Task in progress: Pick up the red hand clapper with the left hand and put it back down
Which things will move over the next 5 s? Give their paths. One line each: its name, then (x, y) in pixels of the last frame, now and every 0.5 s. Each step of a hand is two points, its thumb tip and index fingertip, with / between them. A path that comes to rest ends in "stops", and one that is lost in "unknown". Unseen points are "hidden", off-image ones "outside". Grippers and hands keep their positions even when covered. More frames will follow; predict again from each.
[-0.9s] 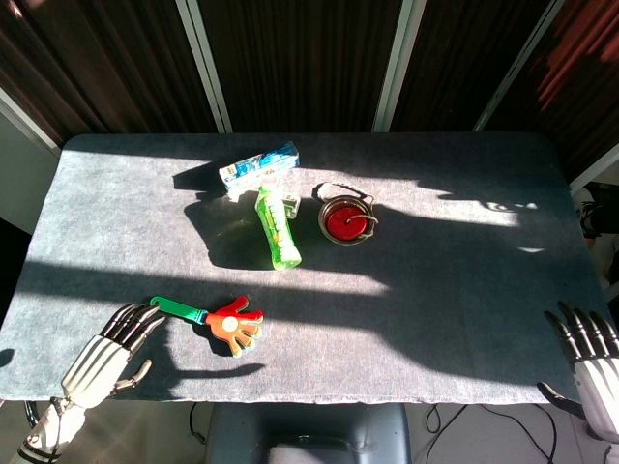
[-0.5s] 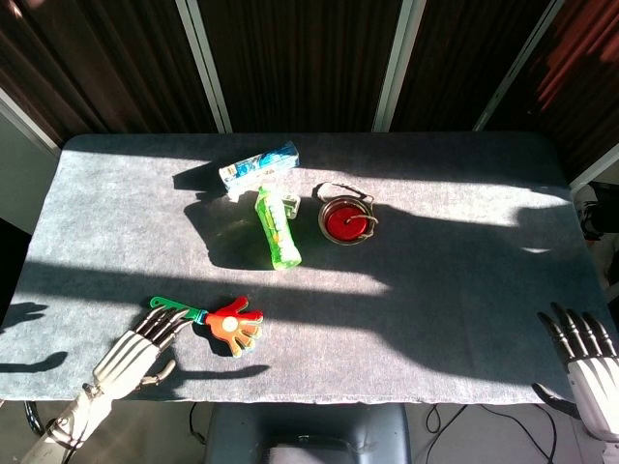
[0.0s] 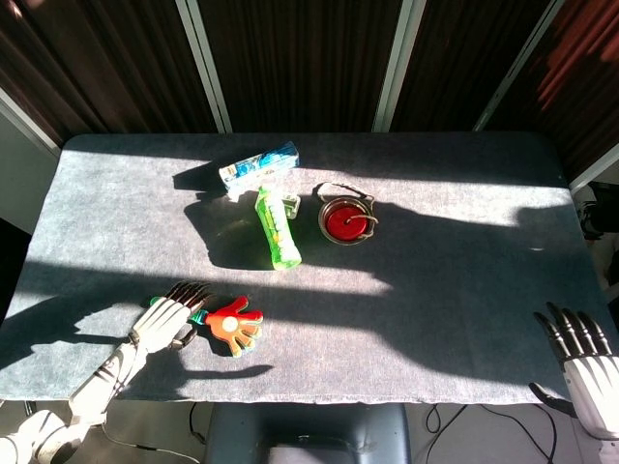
red hand clapper: (219, 322) (219, 322) (218, 323) (220, 322) (230, 315) (223, 300) (126, 230) (187, 272) (185, 271) (147, 242) (198, 275)
left robot hand: (194, 331)/(214, 295) (195, 328)/(207, 304) (196, 326)/(206, 304) (199, 325)/(205, 304) (207, 324)/(213, 304) (202, 315)/(209, 297) (130, 268)/(109, 249) (173, 294)/(170, 275) (172, 293)/(172, 277) (145, 277)/(140, 257) (179, 295)/(184, 271)

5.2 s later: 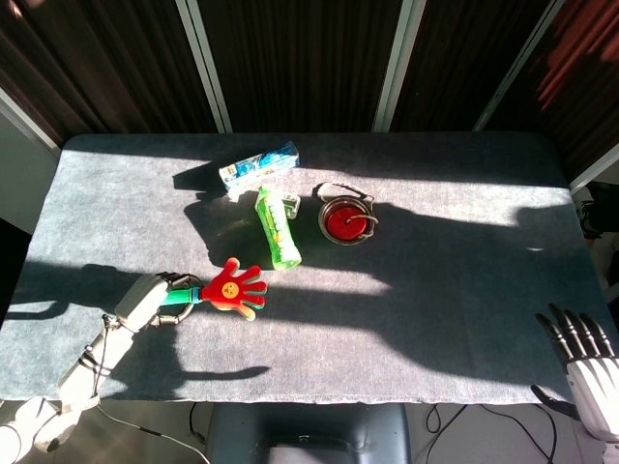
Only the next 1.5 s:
red hand clapper: (218, 292) (227, 285) (231, 299) (230, 304)
left robot hand: (192, 303)/(201, 282) (202, 303)/(210, 281) (207, 306)/(219, 283) (200, 311)/(215, 273)

